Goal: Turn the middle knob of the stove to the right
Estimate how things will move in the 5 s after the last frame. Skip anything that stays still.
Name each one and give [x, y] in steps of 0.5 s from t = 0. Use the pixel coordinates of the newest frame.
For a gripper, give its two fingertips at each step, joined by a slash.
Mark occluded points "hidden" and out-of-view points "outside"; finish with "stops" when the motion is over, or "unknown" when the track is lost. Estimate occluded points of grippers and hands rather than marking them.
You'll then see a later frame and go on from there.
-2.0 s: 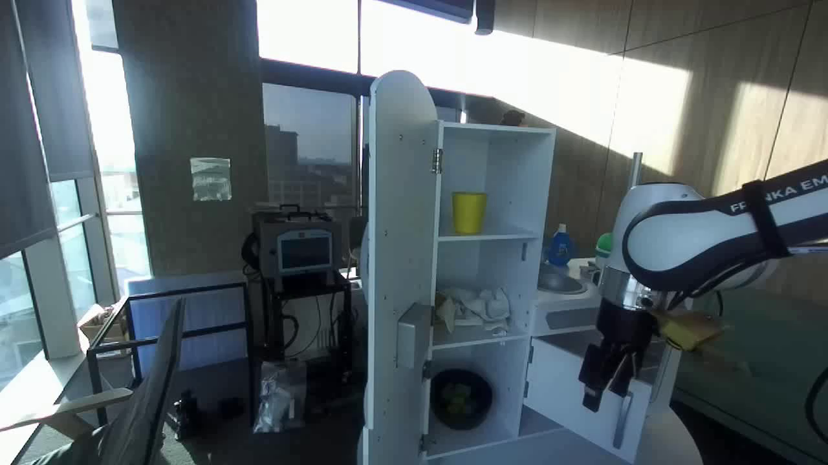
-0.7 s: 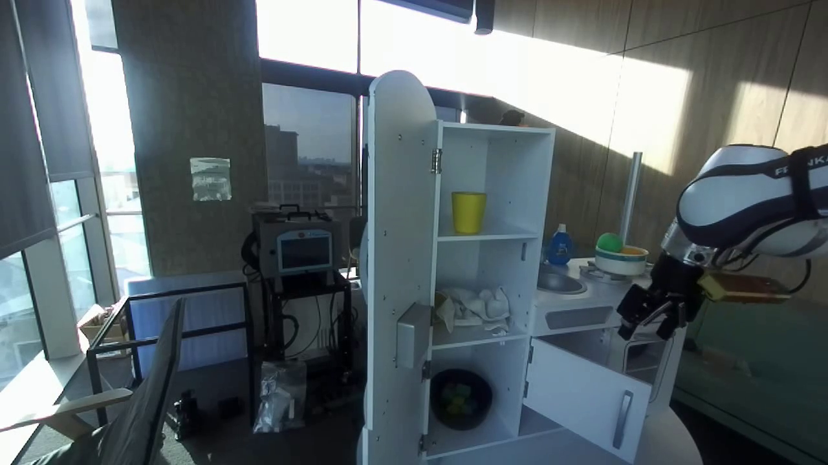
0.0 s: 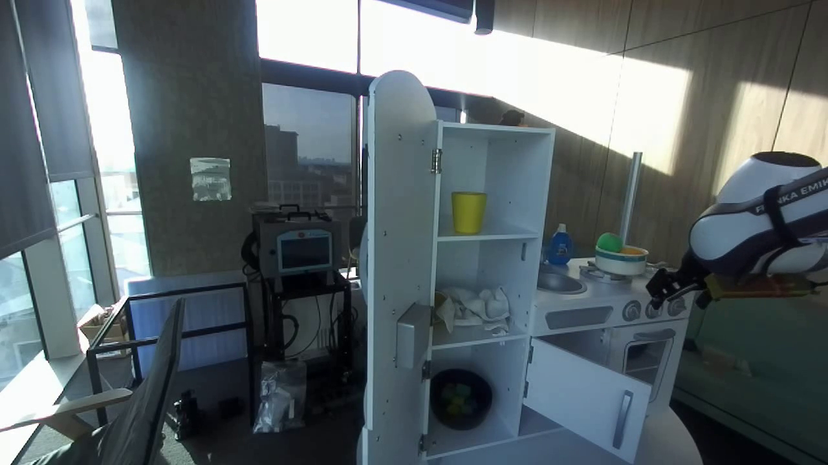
gripper: [697, 305]/[655, 307] [673, 316]/[634, 318] [672, 316]/[633, 318] [660, 329]/[631, 334] [672, 320]/[639, 319] [678, 324]/[644, 324] [686, 318]/[653, 321] [692, 318]/[661, 322] [690, 317]/[661, 322] [684, 315]/[656, 321] [674, 309]/[648, 317]

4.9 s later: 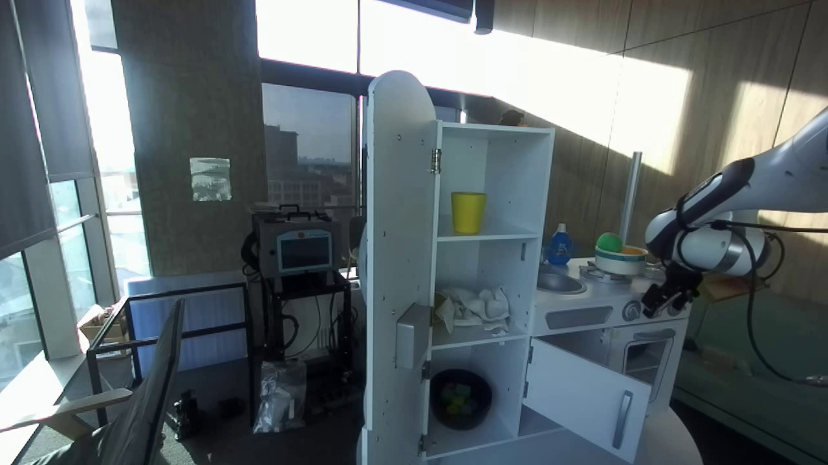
gripper: [675, 309]/[648, 317] [670, 314]/[649, 321] [664, 316]/[655, 320] [664, 317]/[653, 319] [663, 317]/[655, 320] [663, 320]/[659, 321] [654, 321]/[649, 321] [670, 319]/[647, 316] [684, 317]/[653, 313] [674, 316]/[658, 315] [668, 315]/[660, 315]

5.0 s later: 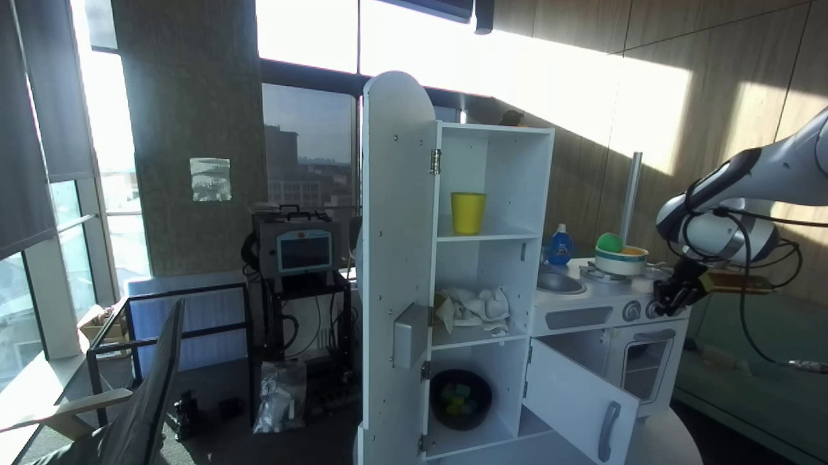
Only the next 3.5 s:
gripper: [668, 315]/[660, 315] [682, 314]/[658, 314] [666, 317]/[655, 317] [663, 317]/[658, 317] [664, 318]/[659, 316] [664, 319]/[659, 317] [672, 324]/[658, 321] [703, 333]/[667, 333]

